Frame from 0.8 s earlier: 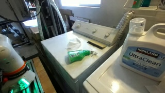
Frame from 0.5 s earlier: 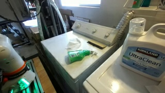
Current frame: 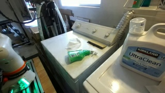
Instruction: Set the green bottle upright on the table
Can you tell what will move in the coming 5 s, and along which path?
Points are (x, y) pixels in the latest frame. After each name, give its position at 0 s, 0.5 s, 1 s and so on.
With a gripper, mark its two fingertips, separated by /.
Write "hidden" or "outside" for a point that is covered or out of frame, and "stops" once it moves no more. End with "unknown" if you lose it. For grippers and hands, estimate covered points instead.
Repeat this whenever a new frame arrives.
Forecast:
green spray bottle: (80, 55) (80, 55) (80, 55) (80, 55) (80, 55) (80, 55) (80, 55) (80, 55) (82, 52) (83, 47) (82, 45)
gripper: (54, 22)/(54, 21) (73, 31)/(72, 28) (73, 31)/(73, 28) (80, 43)/(79, 39) (86, 50)/(85, 45) (88, 54)/(86, 49) (90, 56)/(88, 51) (91, 55)/(90, 52) (91, 51)/(90, 49) (93, 42)/(91, 40) (90, 37)/(88, 36)

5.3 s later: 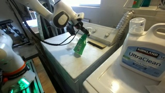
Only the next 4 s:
gripper: (89, 36)/(87, 34) (86, 33)/(84, 32) (86, 33)/(83, 32) (86, 33)/(83, 32) (87, 37)/(81, 34) (83, 40)/(77, 36) (81, 39)/(76, 35) (77, 31)/(74, 28) (75, 20)/(74, 19)

